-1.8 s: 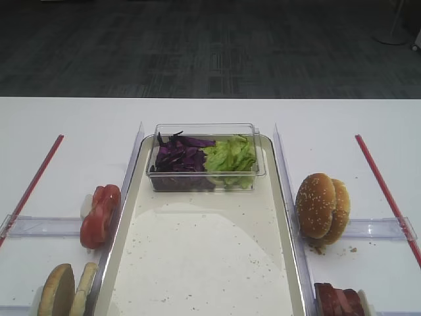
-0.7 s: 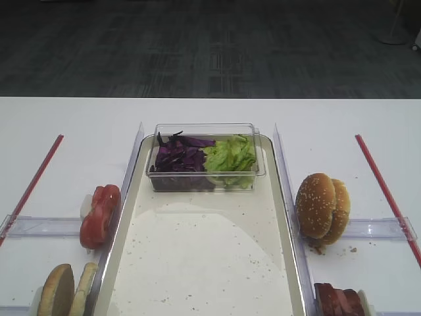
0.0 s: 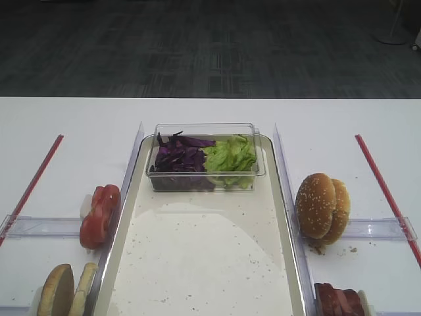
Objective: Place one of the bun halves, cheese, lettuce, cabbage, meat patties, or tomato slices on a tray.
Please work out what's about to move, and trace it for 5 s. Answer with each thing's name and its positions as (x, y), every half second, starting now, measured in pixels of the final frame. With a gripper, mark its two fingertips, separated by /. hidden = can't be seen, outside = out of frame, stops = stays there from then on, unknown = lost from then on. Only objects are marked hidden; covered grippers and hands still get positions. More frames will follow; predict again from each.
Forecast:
golden-brown plain bun half: (56, 296) (56, 296) (56, 296) (56, 296) (56, 296) (56, 296) (56, 296) (51, 297) (46, 298) (52, 298) (55, 299)
robot's left gripper: outside outside outside/(12, 254) (36, 267)/(89, 272) (74, 266)/(127, 270) (72, 267)/(126, 267) (75, 264)/(129, 263) (79, 289)/(129, 291) (68, 310)/(114, 314) (78, 306)/(96, 308) (81, 306)/(84, 307)

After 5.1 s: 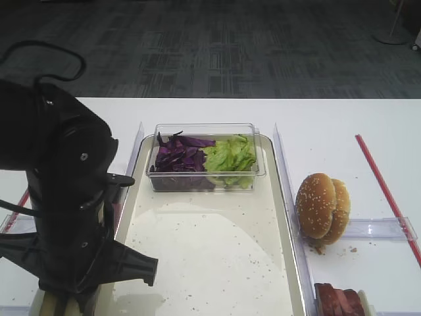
pale bun slice: (76, 296) (83, 289) (82, 272) (88, 246) (90, 223) (123, 204) (182, 196) (206, 212) (207, 236) (203, 239) (205, 245)
golden-brown plain bun half: (56, 299) (73, 302) (74, 302) (81, 303) stops
robot's left gripper: (82, 305)/(84, 306) (88, 279)/(91, 279) (85, 259)/(88, 259) (88, 241)/(91, 241) (78, 212)/(80, 212) (121, 204)/(123, 204) (193, 187)/(195, 187) (210, 221)/(212, 220) (207, 234)/(209, 233) (204, 239)/(206, 239) (193, 246)/(218, 235)

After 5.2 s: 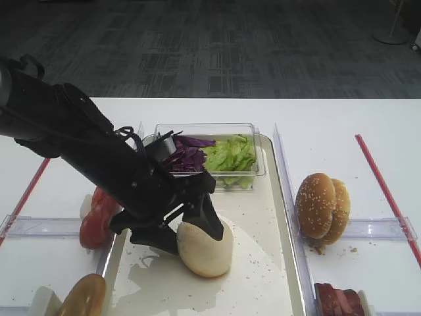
pale bun slice: (205, 247) (214, 251) stops
robot's left gripper: (188, 249)/(217, 238) (183, 252)/(213, 241) (191, 227)/(221, 215) (197, 190)/(228, 176) (130, 202)/(166, 200) (67, 197)/(106, 203) (15, 183)/(55, 184) outside/(0, 174) outside outside outside

